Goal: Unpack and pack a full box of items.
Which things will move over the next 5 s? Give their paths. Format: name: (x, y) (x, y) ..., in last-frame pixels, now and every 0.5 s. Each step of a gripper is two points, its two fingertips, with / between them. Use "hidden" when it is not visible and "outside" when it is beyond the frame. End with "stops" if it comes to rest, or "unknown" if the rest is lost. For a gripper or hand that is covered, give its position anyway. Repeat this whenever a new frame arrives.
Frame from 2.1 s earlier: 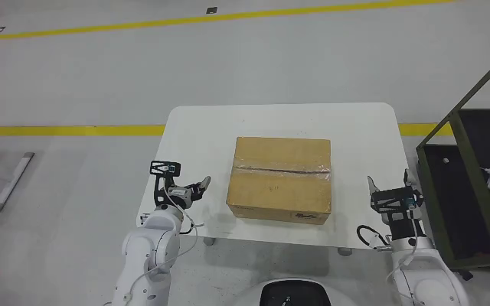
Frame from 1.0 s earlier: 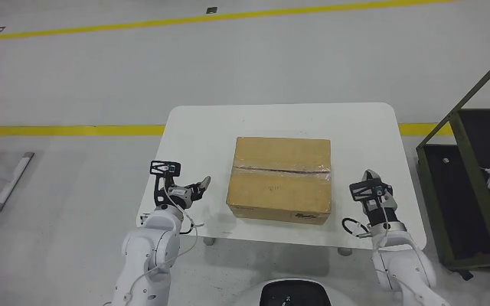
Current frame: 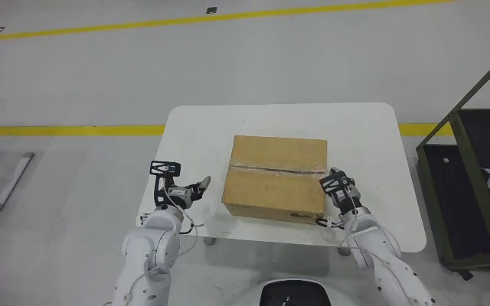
brown cardboard box: (276, 179) (266, 177) stops
strip of clear packing tape: (278, 169) (268, 168) stops
robot's left gripper: (169, 176)/(212, 180) (171, 174)/(214, 179) (232, 163)/(273, 190) (232, 163)/(274, 190) (273, 155)/(309, 190) (268, 151)/(300, 184) (273, 149)/(299, 179) (287, 161)/(291, 165) (289, 158)/(300, 170) (278, 153)/(305, 191) (280, 149)/(305, 182)
robot's right gripper: (330, 169)/(330, 169) (320, 164)/(320, 163) (366, 170)/(366, 170) (380, 177)/(381, 176) (392, 180)/(392, 179) (400, 182)/(400, 182) (397, 184)/(397, 183) (397, 185)/(397, 185) (400, 185)/(401, 185) (406, 184)/(407, 184) (404, 183)/(404, 183)

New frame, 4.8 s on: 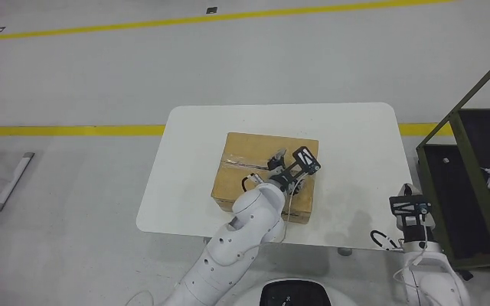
strip of clear packing tape: (268, 168) (267, 166) (266, 164) (265, 164) (265, 164) (250, 159) (218, 150) (194, 152) (179, 160) (196, 179) (204, 185)
robot's left gripper: (277, 149)/(304, 185) (288, 156)/(300, 172) (286, 154)/(297, 166) (275, 150)/(300, 176) (289, 158)/(294, 164) (278, 146)/(278, 147) (206, 113)/(207, 113) (147, 119)/(167, 123) (178, 124)/(199, 131) (236, 143)/(273, 177) (260, 137)/(285, 174)
robot's right gripper: (404, 184)/(404, 184) (403, 183)/(403, 183) (400, 182)/(400, 182) (396, 183)/(397, 183) (400, 185)/(400, 185) (383, 166)/(384, 166) (316, 161)/(316, 161) (308, 164)/(309, 164) (315, 161)/(315, 161) (366, 162)/(366, 162) (385, 175)/(386, 175)

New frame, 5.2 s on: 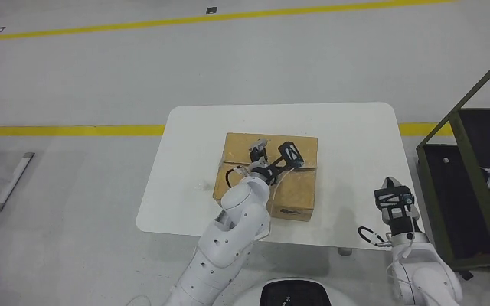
robot's left gripper: (258, 139)/(280, 175) (257, 133)/(277, 168) (271, 142)/(277, 152) (279, 149)/(279, 150) (267, 102)/(290, 136) (265, 96)/(285, 130) (263, 103)/(281, 136) (245, 102)/(280, 131) (207, 140)/(252, 165) (207, 149)/(253, 173) (207, 149)/(253, 173)
robot's right gripper: (385, 178)/(385, 178) (389, 180)/(390, 179) (387, 179)/(388, 179) (391, 177)/(391, 177) (395, 181)/(396, 181) (398, 184)/(398, 184) (396, 184)/(396, 184) (382, 172)/(384, 172) (346, 172)/(346, 172) (328, 171)/(336, 163) (303, 180)/(315, 163)

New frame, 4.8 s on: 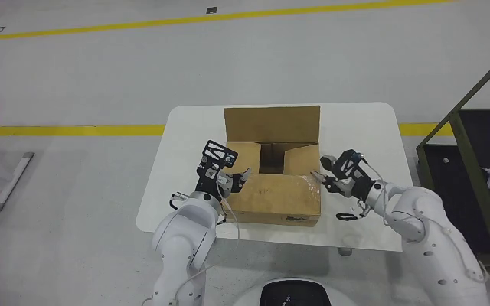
brown cardboard box: (270, 173) (270, 173) (273, 175) (275, 179) (276, 180) (275, 174) (276, 164) (276, 164) (276, 165) (276, 169) (276, 174)
robot's left gripper: (207, 149)/(253, 173) (207, 149)/(253, 173) (206, 149)/(253, 171) (206, 149)/(253, 171) (206, 149)/(253, 171) (206, 149)/(253, 171) (202, 146)/(251, 168) (210, 149)/(252, 178) (225, 158)/(262, 194) (234, 165)/(269, 206) (232, 153)/(271, 190)
robot's right gripper: (309, 175)/(322, 158) (302, 186)/(312, 169) (301, 196)/(307, 179) (297, 215)/(299, 200) (291, 213)/(291, 212) (307, 181)/(308, 181) (319, 172)/(320, 172) (321, 183)/(321, 182) (341, 176)/(364, 138) (293, 198)/(302, 177) (302, 185)/(302, 185)

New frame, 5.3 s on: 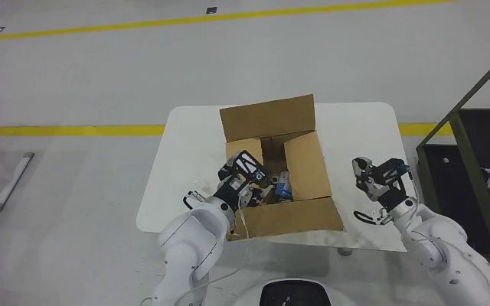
brown cardboard box: (276, 174) (265, 174) (263, 175) (262, 176) (262, 177) (279, 183) (289, 186) (286, 185) (282, 185) stops
robot's left gripper: (233, 152)/(273, 190) (234, 154)/(272, 191) (236, 152)/(267, 185) (229, 155)/(252, 187) (229, 161)/(241, 174) (246, 170)/(247, 170) (204, 148)/(237, 168) (188, 151)/(220, 177) (187, 145)/(220, 173) (243, 158)/(283, 193) (292, 179)/(324, 225)
robot's right gripper: (350, 160)/(351, 160) (311, 193)/(312, 193) (335, 182)/(335, 182) (334, 181)/(334, 181) (334, 175)/(334, 174) (338, 166)/(338, 166) (319, 173)/(320, 173) (350, 159)/(350, 159) (337, 172)/(338, 172) (347, 168)/(347, 168) (355, 185)/(355, 185)

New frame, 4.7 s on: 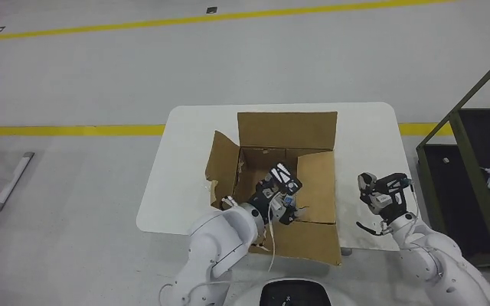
robot's left gripper: (273, 170)/(309, 213) (292, 178)/(324, 225) (291, 195)/(327, 222) (287, 189)/(320, 197) (298, 194)/(327, 198) (311, 185)/(338, 193) (352, 193)/(389, 222) (351, 197)/(389, 225) (347, 195)/(385, 222) (301, 160)/(338, 193) (278, 168)/(310, 202)
robot's right gripper: (357, 175)/(357, 175) (349, 188)/(349, 188) (330, 192)/(330, 192) (330, 192)/(330, 192) (325, 191)/(326, 190) (341, 175)/(368, 166) (391, 163)/(423, 164) (383, 162)/(391, 163) (368, 167)/(375, 167) (366, 167)/(374, 168) (362, 167)/(374, 166)

